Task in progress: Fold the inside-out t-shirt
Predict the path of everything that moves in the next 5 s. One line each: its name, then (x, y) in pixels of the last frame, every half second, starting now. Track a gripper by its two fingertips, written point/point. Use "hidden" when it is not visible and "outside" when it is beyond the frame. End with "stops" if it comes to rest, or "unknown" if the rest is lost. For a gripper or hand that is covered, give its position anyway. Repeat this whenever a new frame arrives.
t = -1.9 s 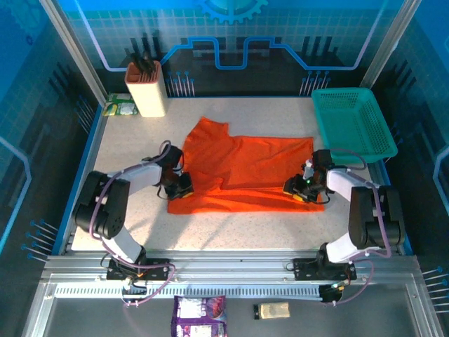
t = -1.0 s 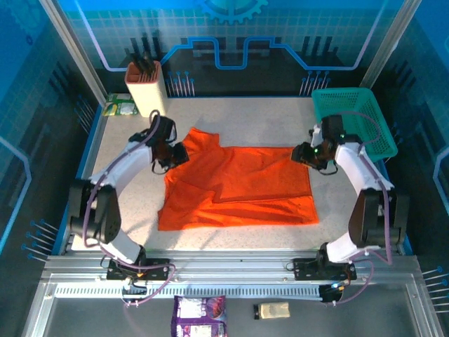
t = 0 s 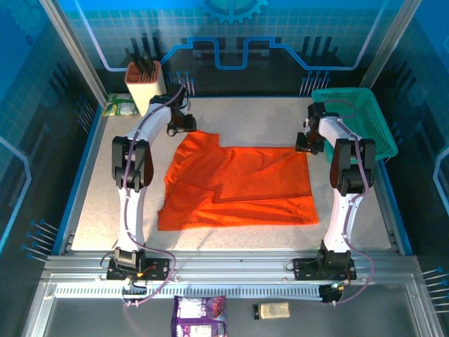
orange t-shirt: (235, 184) (235, 184) (234, 183) (232, 181) (231, 177) (230, 169) (231, 174) (233, 182) stops
robot's left gripper: (184, 131)/(192, 130) (186, 129)/(194, 129) (190, 131)/(190, 131) (185, 128)/(186, 128) (187, 126)/(187, 126) (182, 108)/(182, 108) (172, 132)/(172, 132) (168, 169)/(169, 169) (169, 173)/(175, 169) (170, 176)/(177, 173) (170, 188)/(175, 184)
robot's right gripper: (299, 152)/(306, 153) (300, 149)/(307, 150) (300, 147)/(307, 149) (298, 142)/(305, 143) (298, 141)/(299, 141) (302, 133)/(302, 133) (306, 151)/(306, 151) (306, 173)/(307, 173) (296, 166)/(301, 168) (237, 172)/(244, 172) (205, 186)/(213, 187)

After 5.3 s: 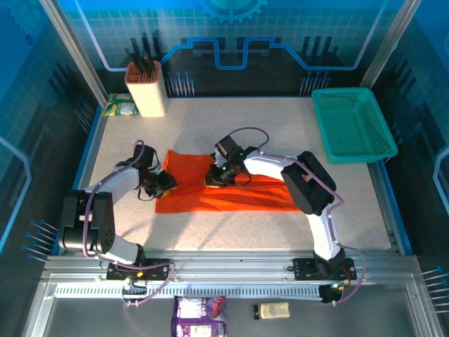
robot's left gripper: (169, 191)/(175, 187) (174, 191)/(174, 190) (170, 181)/(170, 181) (170, 200)/(170, 200) (165, 190)/(170, 186) (170, 157)/(173, 155) (169, 150)/(170, 149) (166, 153)/(167, 153) (174, 151)/(175, 151) (171, 164)/(171, 164) (164, 153)/(165, 153)
robot's right gripper: (207, 186)/(209, 186) (206, 184)/(206, 184) (205, 181)/(206, 182) (206, 187)/(206, 187) (206, 188)/(211, 188) (208, 160)/(214, 161) (220, 159)/(225, 161) (227, 161)/(232, 163) (233, 159)/(239, 161) (267, 159)/(272, 161) (279, 161)/(284, 163)

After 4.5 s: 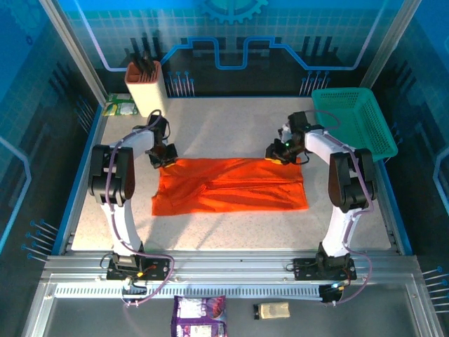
orange t-shirt: (229, 185) (225, 182) (222, 180) (222, 180) (223, 179) (224, 179) (224, 180) (225, 180) (225, 180) (227, 178) (236, 174)
robot's left gripper: (171, 164)/(171, 164) (164, 153)/(165, 153) (176, 176)/(177, 176) (171, 188)/(171, 188) (172, 180)/(173, 179) (177, 197)/(177, 196) (196, 164)/(196, 164) (202, 183)/(202, 183) (198, 175)/(198, 175) (192, 198)/(192, 198) (197, 158)/(197, 158)
robot's right gripper: (266, 158)/(271, 161) (279, 161)/(284, 164) (267, 170)/(277, 175) (271, 178)/(287, 188) (271, 167)/(286, 176) (267, 165)/(280, 174) (269, 165)/(282, 174) (269, 163)/(282, 172) (262, 161)/(274, 168) (264, 168)/(276, 175) (262, 190)/(275, 197)

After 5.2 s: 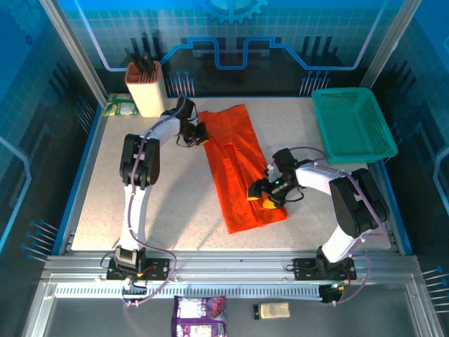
orange t-shirt: (241, 171) (238, 165) stops
robot's left gripper: (207, 141)/(207, 141) (218, 129)/(219, 129) (219, 143)/(219, 143) (211, 199)/(211, 199) (212, 195)/(212, 195) (233, 207)/(233, 207) (233, 216)/(233, 216) (246, 204)/(247, 204) (239, 222)/(240, 222) (242, 218)/(242, 218) (219, 196)/(219, 196)
robot's right gripper: (249, 199)/(263, 206) (232, 184)/(245, 192) (231, 134)/(237, 143) (222, 131)/(229, 139) (225, 131)/(233, 139) (231, 140)/(239, 148) (230, 148)/(238, 155) (232, 137)/(239, 144) (232, 139)/(239, 147) (233, 137)/(240, 144) (249, 154)/(258, 160)

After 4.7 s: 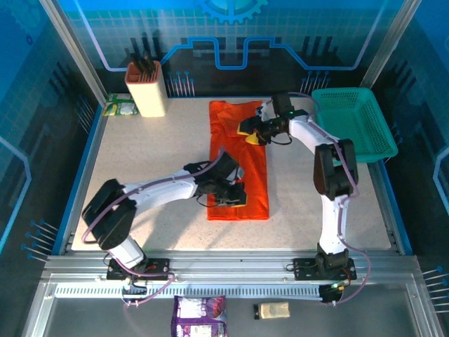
orange t-shirt: (237, 162) (237, 162) (237, 162) (237, 162) (237, 162) (237, 162) (237, 162) (237, 162) (237, 162) (238, 163) (237, 175)
robot's left gripper: (244, 204)/(244, 204) (216, 205)/(216, 205) (212, 218)/(212, 218) (209, 213)/(209, 213) (207, 211)/(208, 211) (205, 214)/(206, 214) (203, 215)/(205, 215) (203, 217)/(207, 216) (204, 220)/(207, 220) (210, 218)/(210, 218) (211, 228)/(212, 228)
robot's right gripper: (237, 133)/(246, 141) (251, 186)/(260, 192) (249, 211)/(258, 217) (256, 208)/(265, 213) (264, 215)/(272, 218) (262, 217)/(270, 219) (262, 217)/(267, 219) (263, 218)/(265, 219) (264, 219)/(265, 220) (264, 219)/(265, 220) (265, 226)/(265, 226)

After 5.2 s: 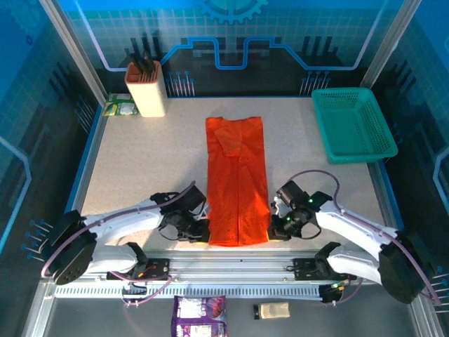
orange t-shirt: (237, 183) (237, 174) (236, 165) (236, 157) (234, 146) (234, 145) (233, 145) (233, 153) (228, 168) (227, 174) (227, 176)
robot's left gripper: (207, 242)/(207, 242) (210, 228)/(210, 228) (209, 167)/(209, 167) (208, 131)/(209, 131) (204, 121)/(206, 121) (211, 109)/(217, 109) (217, 123)/(222, 122) (206, 142)/(211, 140) (197, 173)/(202, 170) (198, 177)/(203, 175) (225, 163)/(230, 162)
robot's right gripper: (269, 239)/(270, 239) (269, 229)/(270, 229) (263, 165)/(263, 165) (258, 129)/(258, 129) (253, 120)/(254, 121) (253, 121)/(261, 126) (237, 155)/(244, 160) (254, 143)/(262, 149) (233, 183)/(242, 187) (249, 193)/(259, 196) (255, 166)/(264, 169)

